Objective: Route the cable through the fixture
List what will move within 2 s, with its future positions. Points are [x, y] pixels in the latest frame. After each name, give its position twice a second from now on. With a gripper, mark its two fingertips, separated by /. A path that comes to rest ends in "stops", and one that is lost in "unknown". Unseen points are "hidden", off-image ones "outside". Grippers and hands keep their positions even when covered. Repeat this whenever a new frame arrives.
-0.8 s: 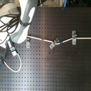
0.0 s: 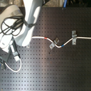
robot gripper: [22, 38]/[23, 40] [26, 39]/[26, 41] [26, 39]/[26, 41] [26, 38]/[26, 40] [27, 37]/[26, 39]

